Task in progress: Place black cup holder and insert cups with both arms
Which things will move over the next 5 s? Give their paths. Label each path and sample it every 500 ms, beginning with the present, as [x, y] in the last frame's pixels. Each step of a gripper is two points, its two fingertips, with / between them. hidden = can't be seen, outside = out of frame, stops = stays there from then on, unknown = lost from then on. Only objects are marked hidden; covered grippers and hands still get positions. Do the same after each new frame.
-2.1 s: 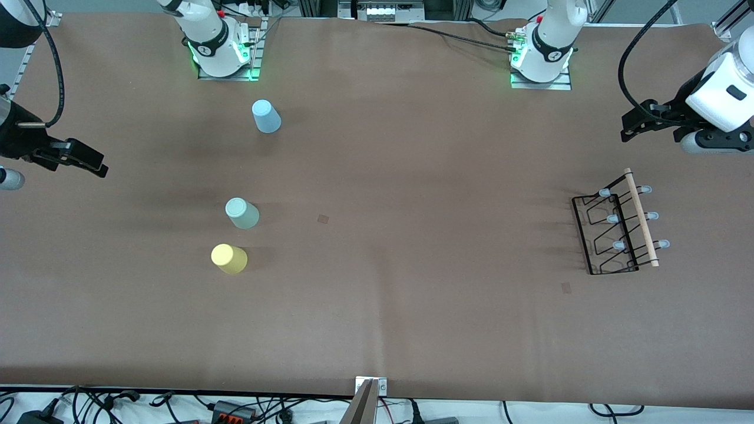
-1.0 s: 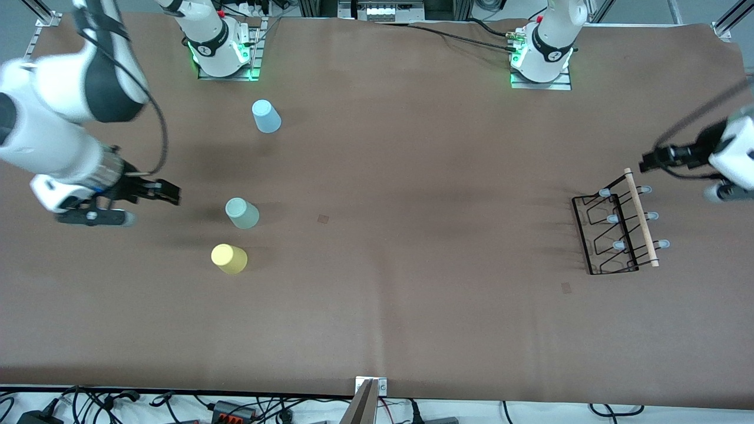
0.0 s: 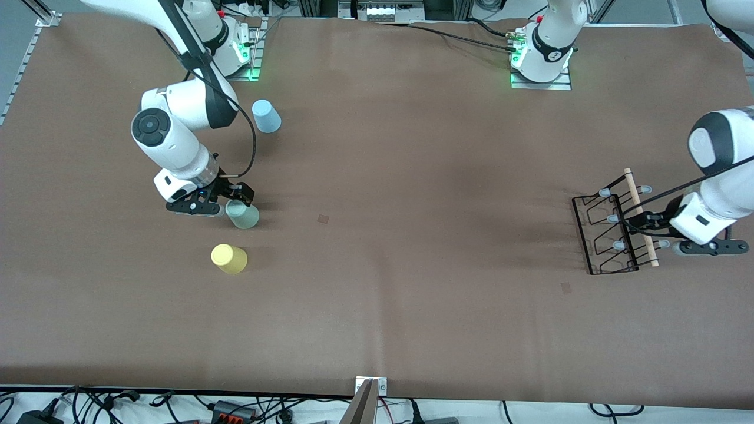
black wire cup holder with wooden handle: [617, 225] [617, 225] [619, 223] [622, 221] [607, 216] [532, 205] [459, 194] [399, 193] [378, 194] stops
pale green cup: [242, 213] [242, 213] [242, 214] [242, 214] [237, 212] [209, 201] [185, 192] [185, 189] [187, 188] stops
robot's left gripper: [633, 231]/[669, 231] [630, 225]/[653, 226] [639, 225]/[645, 225] [648, 225]/[655, 226] [629, 214]/[637, 216] [538, 199]/[545, 201] [456, 187]/[462, 188] [393, 185]/[400, 186] [373, 188]/[379, 188] [371, 188]/[377, 188] [368, 192]/[381, 193]
robot's right gripper: [216, 201]/[247, 204] [223, 207]/[253, 209] [224, 206]/[254, 208] [223, 208]/[252, 210] [228, 210]/[249, 212] [215, 213]/[236, 214] [162, 183]/[189, 183] stops

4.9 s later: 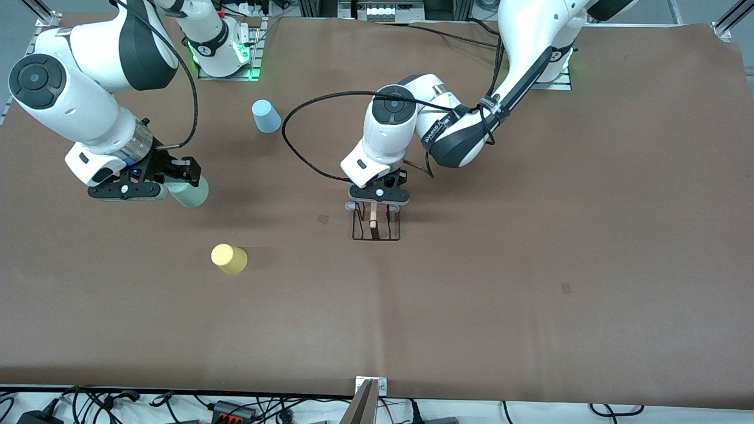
pale green cup: [187, 188] [208, 184] [306, 162] [349, 151] [356, 152] [356, 160] stops
robot's left gripper: [369, 190]/[378, 190] [370, 193]/[403, 197] [438, 191]/[480, 199] [541, 204]/[586, 213] [611, 213]/[656, 215] [649, 195]/[699, 193] [633, 177]/[682, 173] [630, 164]/[679, 163] [628, 160]/[677, 159] [634, 150]/[684, 149] [634, 149]/[684, 148]
robot's right gripper: [168, 184]/[195, 183] [184, 180]/[210, 181] [294, 151]/[316, 160] [339, 141]/[359, 151] [345, 141]/[366, 151] [321, 153]/[352, 165] [199, 207]/[234, 211] [205, 244]/[238, 242] [204, 252]/[236, 250] [204, 258]/[236, 256] [207, 261]/[238, 259]

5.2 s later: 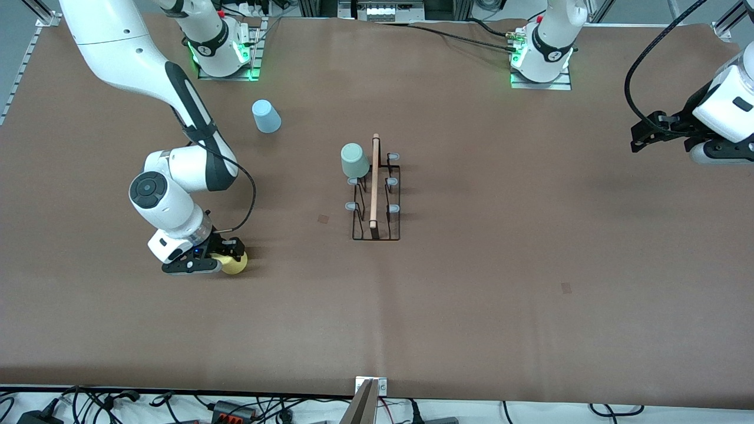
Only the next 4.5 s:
yellow cup: [230, 259] [253, 243] [275, 226] [302, 218] [331, 214] [354, 211] stops
robot's right gripper: [210, 261]/[238, 259] [215, 261]/[238, 259] [232, 234]/[257, 235] [314, 198]/[337, 205] [333, 192]/[356, 200] [336, 195]/[364, 204] [236, 205]/[272, 216] [64, 187]/[108, 197] [50, 151]/[92, 161] [46, 153]/[89, 160]

